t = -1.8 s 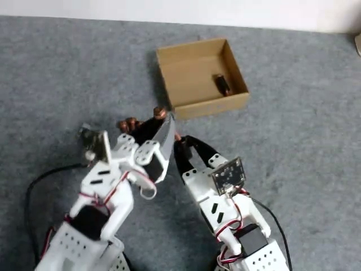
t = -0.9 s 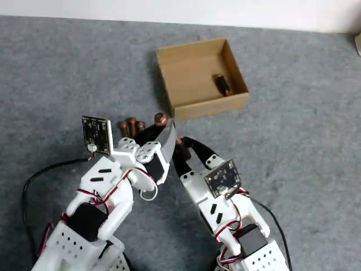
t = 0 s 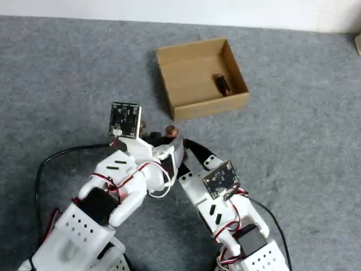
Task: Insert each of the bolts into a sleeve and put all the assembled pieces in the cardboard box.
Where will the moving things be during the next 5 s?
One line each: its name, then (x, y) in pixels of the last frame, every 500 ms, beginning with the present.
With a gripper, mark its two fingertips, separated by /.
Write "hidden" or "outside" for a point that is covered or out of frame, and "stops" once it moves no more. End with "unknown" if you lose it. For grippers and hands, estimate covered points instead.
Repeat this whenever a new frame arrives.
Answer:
copper bolt: (179, 145) (183, 149) (183, 150) (184, 154) (204, 107) hidden hidden (208, 91) stops
black sleeve: (183, 151) (183, 151) (182, 151) (183, 155) (205, 110) hidden hidden (209, 93) stops
left gripper: (172, 138)/(182, 135) (160, 138)/(206, 147) (133, 127)/(184, 118) (125, 121)/(141, 117) (126, 131)/(134, 131) stops
right gripper: (175, 145)/(185, 139) (175, 143)/(186, 137) (174, 144)/(186, 138) (175, 148)/(186, 142) (195, 109)/(208, 103) (204, 93)/(218, 88) (207, 87)/(224, 82) (210, 71)/(236, 66) (215, 68)/(244, 61) (211, 114)/(232, 105) (207, 159)/(220, 148)

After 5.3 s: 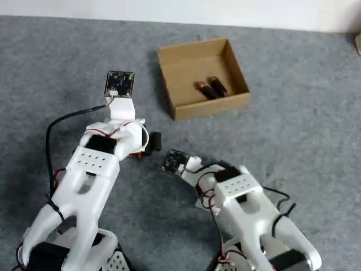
black sleeve: hidden hidden hidden hidden hidden (214, 166) (217, 161) (222, 154) (226, 146) stops
left gripper: (126, 133)/(134, 133) (126, 133)/(134, 133) (126, 133)/(134, 133) (126, 133)/(134, 133) (126, 133)/(134, 133) (126, 133)/(134, 133) (125, 133)/(134, 133) (124, 134)/(133, 135) (122, 134)/(133, 136) (120, 136)/(134, 137) (118, 137)/(135, 138)
right gripper: (205, 187)/(213, 174) (206, 186)/(213, 174) (208, 185)/(214, 174) (210, 185)/(215, 174) (210, 184)/(216, 174) (211, 176)/(219, 167) (213, 165)/(223, 158) (216, 156)/(228, 151) (219, 146)/(232, 143) stops

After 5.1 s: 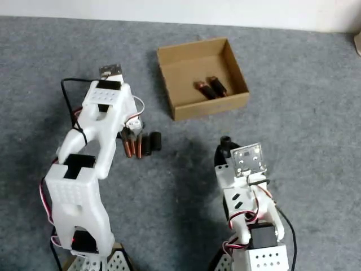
black sleeve: (226, 146) (226, 146) (226, 146) (226, 146) (226, 146) (226, 146) (226, 146) (226, 146) (224, 146) (214, 146) (204, 146)
copper bolt: (126, 139) (126, 139) (125, 140) (124, 142) (124, 145) (125, 144) (117, 149) (116, 150) (117, 150) hidden hidden
copper bolt: (132, 136) (132, 136) (131, 137) (131, 139) (131, 142) (133, 142) (137, 141) (135, 143) stops
left gripper: (118, 137)/(135, 138) (118, 138)/(135, 139) (119, 139)/(135, 139) (119, 140)/(134, 140) (120, 141)/(133, 142) (120, 142)/(134, 143) (114, 144)/(129, 144) (111, 145)/(129, 144) (113, 145)/(129, 143) (117, 129)/(130, 127) (121, 113)/(131, 112)
right gripper: (219, 146)/(232, 143) (219, 146)/(232, 143) (219, 146)/(232, 143) (219, 146)/(232, 143) (219, 146)/(232, 143) (219, 146)/(232, 143) (219, 146)/(232, 143) (219, 146)/(232, 143) (217, 146)/(230, 143) (207, 147)/(219, 143) (197, 147)/(209, 142)

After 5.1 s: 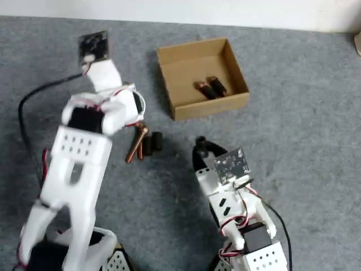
black sleeve: (202, 146) (194, 144) (187, 142) (188, 144) (188, 145) (188, 145) (187, 146) (188, 148) (189, 148) (190, 146) (194, 143)
copper bolt: hidden hidden (171, 120) (174, 127) (174, 129) (178, 135) (182, 140) (187, 147) (189, 149) (192, 149) (197, 148)
left gripper: (122, 110)/(131, 108) (144, 112)/(154, 107) (164, 116)/(174, 110) (168, 122)/(178, 117) (168, 123)/(178, 119) (168, 125)/(183, 124) (168, 127)/(187, 129) (163, 128)/(186, 132) (162, 137)/(189, 141) (132, 131)/(156, 133) (120, 124)/(139, 126)
right gripper: (195, 147)/(206, 142) (187, 144)/(198, 139) (180, 143)/(191, 136) (180, 144)/(192, 137) (180, 145)/(192, 138) (180, 145)/(192, 139) (180, 146)/(192, 140) (180, 147)/(192, 140) (181, 147)/(192, 140) (183, 145)/(195, 139) (188, 142)/(199, 136)

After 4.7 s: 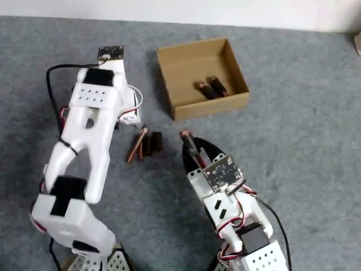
black sleeve: (190, 145) (197, 142) (197, 139) hidden hidden (215, 93) stops
copper bolt: (193, 149) (200, 147) (200, 145) hidden hidden (202, 86) stops
left gripper: (117, 128)/(140, 128) (122, 122)/(139, 125) (123, 122)/(140, 128) (123, 122)/(141, 127) (122, 121)/(140, 126) (121, 121)/(139, 125) (121, 121)/(139, 125) (121, 121)/(139, 125) (122, 123)/(139, 129) (124, 142)/(141, 149) (127, 146)/(144, 156)
right gripper: (184, 144)/(196, 138) (190, 141)/(202, 135) (191, 141)/(204, 134) (210, 94)/(221, 89) (210, 82)/(225, 79) (205, 78)/(226, 79) (225, 53)/(252, 52) (244, 59)/(286, 49) (227, 158)/(232, 151) (220, 163)/(227, 156) (219, 166)/(227, 159)

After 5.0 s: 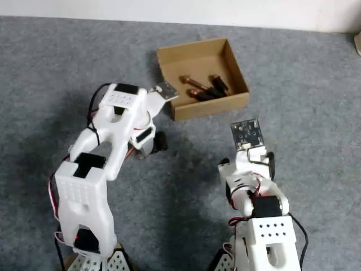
copper bolt: (135, 145) (133, 141) (131, 137) (125, 133) (105, 128) (102, 123) (102, 123) (102, 123) (102, 123) (102, 118) (118, 121)
copper bolt: (139, 140) (135, 138) (130, 135) (122, 132) (102, 128) (98, 123) (98, 123) (98, 123) (98, 123) (99, 118) (115, 121)
black sleeve: (152, 145) (152, 145) (151, 145) (151, 145) (151, 145) hidden (152, 143) hidden hidden (112, 121) hidden
black sleeve: (161, 141) (161, 141) (161, 141) (161, 141) (161, 141) hidden hidden hidden (160, 131) (157, 136) (177, 143)
left gripper: (127, 146)/(144, 156) (126, 141)/(141, 148) (125, 135)/(137, 140) (119, 130)/(129, 131) (98, 123)/(109, 123) (94, 119)/(105, 118) (94, 119)/(105, 118) (94, 119)/(105, 118) (94, 119)/(105, 118) (95, 116)/(105, 115) (111, 118)/(122, 118)
right gripper: (219, 166)/(227, 159) (207, 168)/(226, 155) (195, 171)/(225, 151) (178, 166)/(219, 144) (146, 141)/(191, 130) (142, 144)/(177, 129) (147, 144)/(178, 134) (151, 139)/(170, 130) (152, 135)/(166, 129) (151, 143)/(165, 136) (171, 150)/(185, 143)

